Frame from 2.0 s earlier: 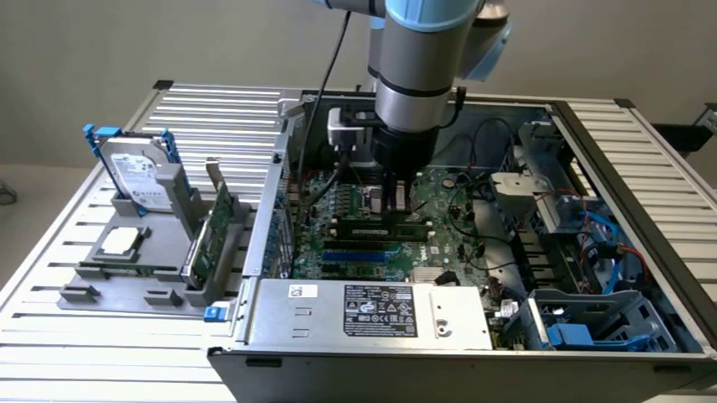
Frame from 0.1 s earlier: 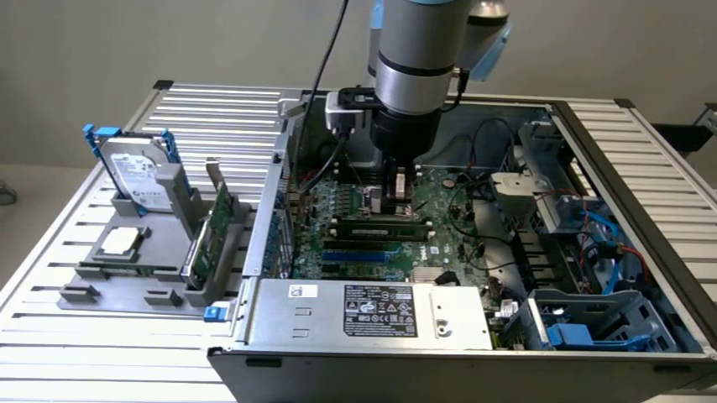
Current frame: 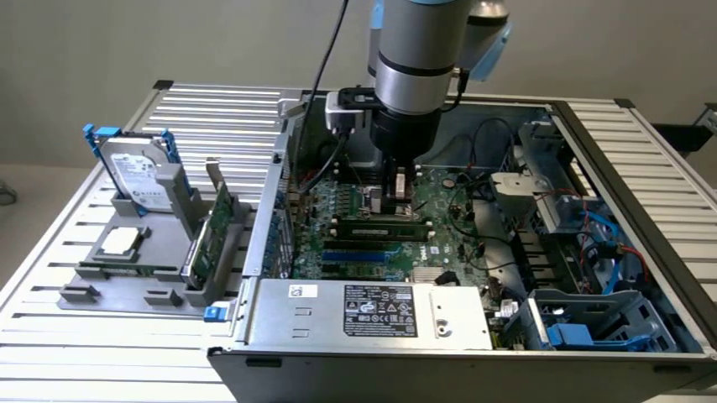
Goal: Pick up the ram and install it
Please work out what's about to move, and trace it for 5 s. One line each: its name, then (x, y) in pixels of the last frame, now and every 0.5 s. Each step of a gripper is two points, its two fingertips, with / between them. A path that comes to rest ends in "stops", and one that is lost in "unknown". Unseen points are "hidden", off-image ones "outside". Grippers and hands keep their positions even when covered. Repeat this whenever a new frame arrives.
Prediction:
gripper: (387, 209)/(387, 209) (387, 209)/(387, 209) (381, 210)/(381, 210) (379, 212)/(379, 212) (378, 215)/(378, 216) (376, 217)/(376, 218) stops

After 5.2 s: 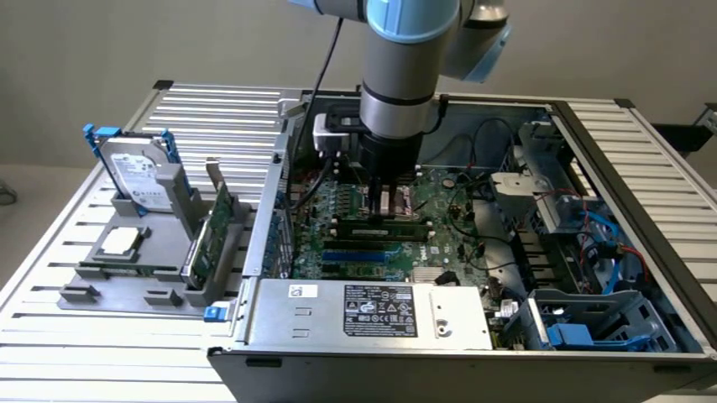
gripper: (374, 221)/(374, 221) (374, 221)/(374, 222) (374, 223)/(374, 223) (374, 222)/(374, 223) (375, 217)/(375, 218) (379, 213)/(379, 213) (387, 210)/(387, 210) (391, 204)/(391, 204) stops

